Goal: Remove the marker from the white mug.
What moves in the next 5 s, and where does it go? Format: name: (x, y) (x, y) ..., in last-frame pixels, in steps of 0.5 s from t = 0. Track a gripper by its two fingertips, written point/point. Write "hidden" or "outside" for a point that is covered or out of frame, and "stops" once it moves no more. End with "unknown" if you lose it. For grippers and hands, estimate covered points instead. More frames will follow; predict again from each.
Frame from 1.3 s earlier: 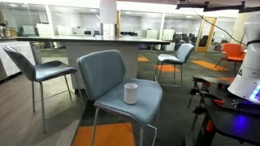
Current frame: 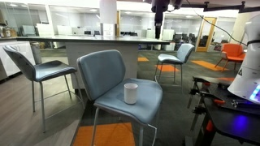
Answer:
red marker: hidden hidden hidden hidden hidden hidden hidden hidden (131, 93) (132, 86) (134, 73)
gripper: (157, 38)/(157, 35) (146, 58)/(144, 59) (141, 69)/(138, 71) (136, 75)/(133, 77) (135, 80)/(131, 81) (134, 85)/(130, 86) (133, 88)/(130, 89) (133, 90)/(130, 92) (132, 90)/(130, 91) (133, 83)/(131, 84) (136, 68)/(135, 68)

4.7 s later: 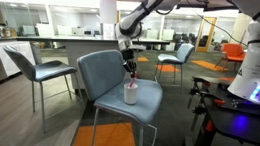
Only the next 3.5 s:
red marker: (133, 82) (135, 69) (136, 76) (137, 85) (138, 89) (137, 89) (142, 94) (145, 98)
gripper: (134, 78)/(133, 78) (137, 65)/(136, 65) (139, 73)/(137, 73) (140, 84)/(139, 84) (142, 85)/(142, 85) (140, 85)/(139, 85) (142, 82)/(140, 83) (142, 75)/(138, 75)

